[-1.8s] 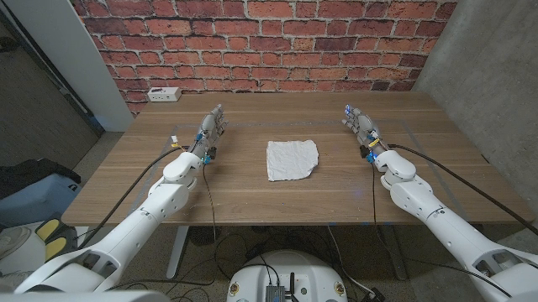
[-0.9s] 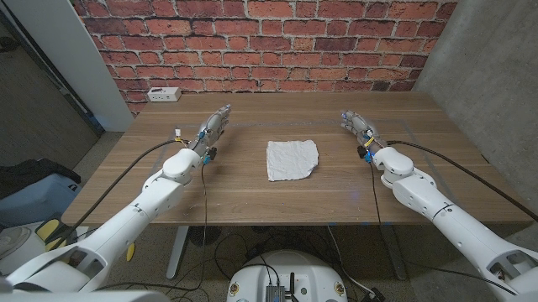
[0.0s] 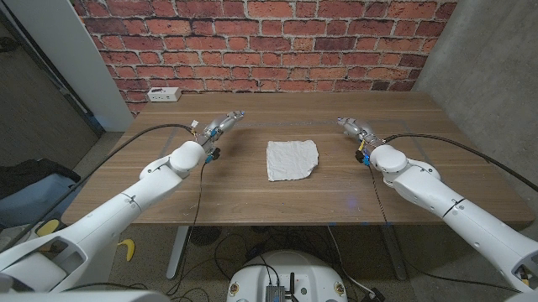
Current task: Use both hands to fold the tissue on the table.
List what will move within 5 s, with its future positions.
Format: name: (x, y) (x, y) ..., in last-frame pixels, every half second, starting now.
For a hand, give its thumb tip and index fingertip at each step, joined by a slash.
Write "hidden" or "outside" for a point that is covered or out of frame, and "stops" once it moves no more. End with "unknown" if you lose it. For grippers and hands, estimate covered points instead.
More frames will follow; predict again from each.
left robot hand: (235, 121)/(245, 112) (245, 124)/(253, 119) (252, 131)/(259, 125) (259, 137)/(265, 132) (264, 142)/(269, 139) (266, 146)/(271, 143) (267, 150)/(272, 148) (268, 153)/(272, 148) stops
right robot hand: (344, 131)/(338, 119) (340, 128)/(336, 124) (339, 135)/(335, 131) (336, 141)/(333, 138) (333, 145)/(329, 143) (329, 149)/(325, 147) (324, 151)/(320, 150) (315, 163)/(313, 162) (312, 160)/(309, 159) (308, 157)/(306, 158) (305, 155)/(303, 158)

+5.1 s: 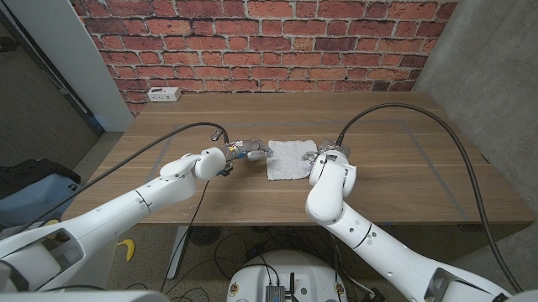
white paper tissue: (291, 159) (291, 159) (291, 159) (291, 159) (289, 158) (286, 156) (283, 152) (281, 151) (279, 152) stops
right robot hand: (305, 155)/(303, 159) (304, 160)/(302, 165) (305, 161)/(304, 166) (303, 164)/(302, 170) (299, 165)/(300, 165) (295, 162)/(297, 156) (294, 155)/(294, 149) (290, 156)/(289, 149) (284, 159)/(282, 151) (279, 163)/(275, 155) (276, 166)/(272, 161)

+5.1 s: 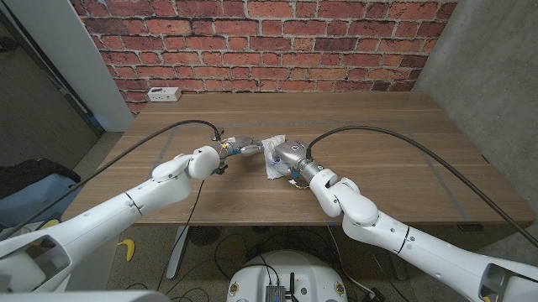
left robot hand: (261, 149)/(263, 145) (252, 140)/(255, 137) (244, 122)/(242, 117) (239, 115)/(238, 110) (224, 128)/(233, 106) (221, 131)/(227, 108) (222, 131)/(226, 113) (223, 131)/(230, 116) stops
right robot hand: (276, 167)/(272, 163) (276, 169)/(273, 163) (278, 169)/(275, 165) (275, 173)/(281, 163) (273, 167)/(285, 155) (273, 159)/(285, 148) (279, 152)/(281, 146) (278, 150)/(275, 143) (277, 156)/(275, 148) (277, 156)/(277, 149) (275, 152)/(275, 145)

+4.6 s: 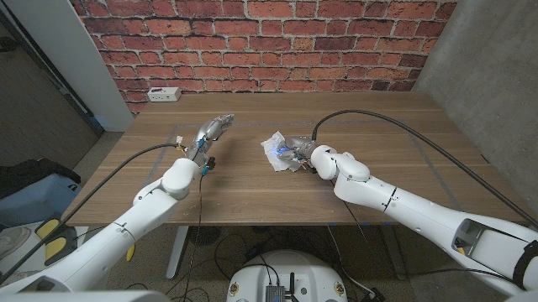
left robot hand: (225, 129)/(234, 116) (226, 129)/(234, 116) (227, 129)/(234, 117) (228, 128)/(235, 118) (229, 128)/(237, 119) (234, 129)/(244, 122) (244, 133)/(252, 128) (255, 138)/(260, 134) (266, 146)/(270, 142) (268, 150)/(272, 145) (269, 150)/(273, 146)
right robot hand: (277, 156)/(277, 149) (274, 151)/(274, 144) (272, 146)/(271, 139) (270, 145)/(271, 137) (272, 146)/(274, 138) (276, 145)/(277, 136) (282, 143)/(285, 134) (288, 141)/(293, 131) (296, 148)/(303, 138) (301, 152)/(309, 146) (306, 158)/(312, 154)

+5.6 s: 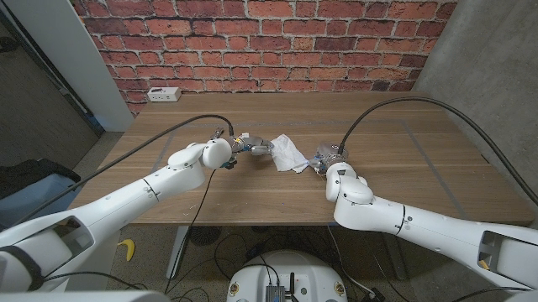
left robot hand: (270, 149)/(274, 146) (270, 149)/(274, 146) (268, 149)/(273, 146) (268, 149)/(272, 146) (267, 147)/(271, 143) (267, 145)/(272, 138) (270, 147)/(275, 139) (273, 151)/(280, 141) (278, 156)/(284, 150) (279, 158)/(285, 155) (281, 159)/(287, 159)
right robot hand: (308, 162)/(310, 161) (307, 163)/(308, 160) (301, 161)/(300, 159) (300, 153)/(299, 149) (302, 146)/(301, 142) (305, 144)/(304, 140) (307, 143)/(305, 139) (303, 144)/(301, 140) (301, 143)/(299, 138) (299, 143)/(296, 137) (297, 142)/(293, 136)

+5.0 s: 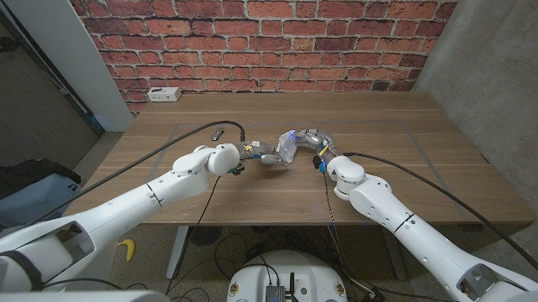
white paper tissue: (287, 147) (284, 147) (281, 147) (278, 148) (275, 148) stops
left robot hand: (281, 159)/(287, 159) (279, 159)/(285, 159) (274, 156)/(280, 157) (270, 154)/(275, 156) (261, 150)/(259, 148) (263, 140)/(258, 136) (261, 144)/(260, 140) (260, 147)/(262, 145) (259, 150)/(263, 148) stops
right robot hand: (297, 142)/(293, 136) (293, 139)/(288, 136) (287, 139)/(283, 138) (282, 138)/(279, 140) (280, 138)/(277, 138) (274, 141)/(273, 138) (274, 140)/(273, 134) (273, 138)/(272, 130) (274, 138)/(274, 130) (276, 139)/(278, 134) (277, 144)/(278, 140)

